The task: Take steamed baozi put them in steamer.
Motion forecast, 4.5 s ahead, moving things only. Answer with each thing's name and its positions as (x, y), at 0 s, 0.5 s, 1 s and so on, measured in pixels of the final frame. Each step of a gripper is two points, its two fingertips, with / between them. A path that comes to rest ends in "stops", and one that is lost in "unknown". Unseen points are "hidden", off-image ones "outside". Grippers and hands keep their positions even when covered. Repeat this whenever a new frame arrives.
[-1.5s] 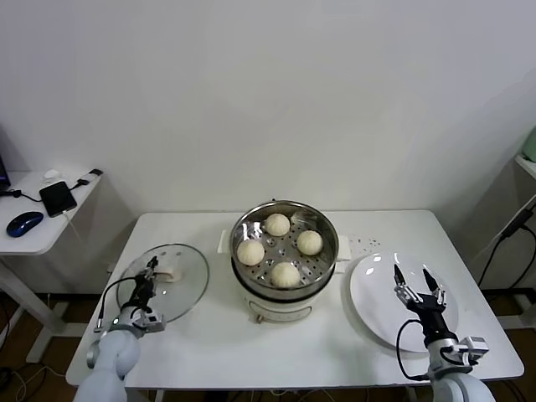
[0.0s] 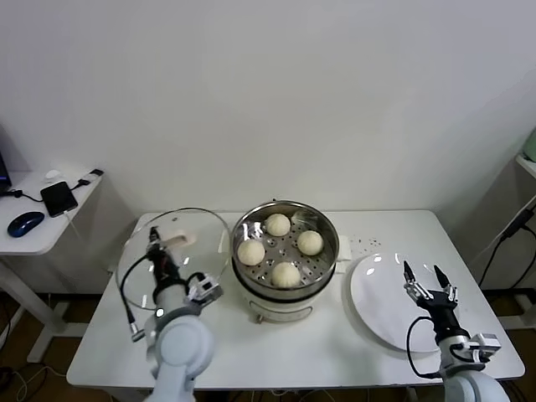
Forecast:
glass lid with white handle: (174, 258) (233, 247) (286, 237) (286, 240) (285, 242) stops
robot's left gripper: (148, 228)/(150, 230) (218, 209)/(220, 212) (271, 202)/(272, 205) (279, 204)/(279, 206) (279, 207)/(279, 209) (277, 209)/(278, 212) (277, 212)/(277, 215) (281, 212)/(285, 229) (267, 209)/(280, 235) (193, 240)/(224, 256)
robot's right gripper: (433, 269)/(403, 264) (437, 277)/(406, 271) (436, 278)/(405, 272) (434, 276)/(404, 270) (433, 276)/(403, 270) (432, 277)/(402, 271) (432, 277)/(402, 271) (430, 276)/(400, 270) (426, 276)/(396, 271) (406, 282)/(375, 281)

